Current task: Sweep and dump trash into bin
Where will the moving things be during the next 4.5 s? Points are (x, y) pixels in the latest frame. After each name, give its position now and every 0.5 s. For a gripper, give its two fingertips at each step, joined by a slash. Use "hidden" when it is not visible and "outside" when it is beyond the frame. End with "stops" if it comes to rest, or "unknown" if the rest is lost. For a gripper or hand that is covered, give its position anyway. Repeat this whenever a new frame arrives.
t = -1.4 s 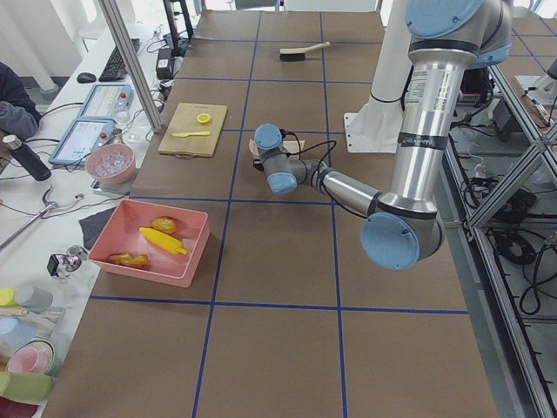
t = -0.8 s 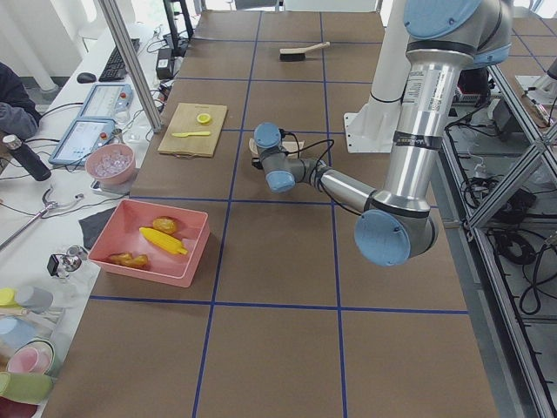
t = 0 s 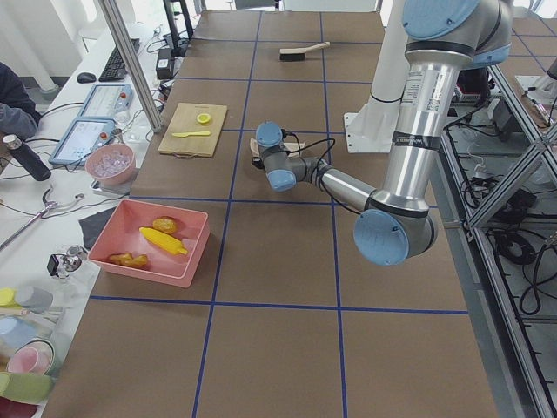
robot's left gripper: (267, 170)/(275, 172) (268, 172)/(275, 173) (263, 170)/(280, 172) (259, 166)/(281, 169) (245, 166)/(269, 165) (229, 206)/(253, 196) (226, 256)/(246, 236) (240, 285)/(249, 256) (248, 298)/(253, 267) (253, 313)/(256, 281)

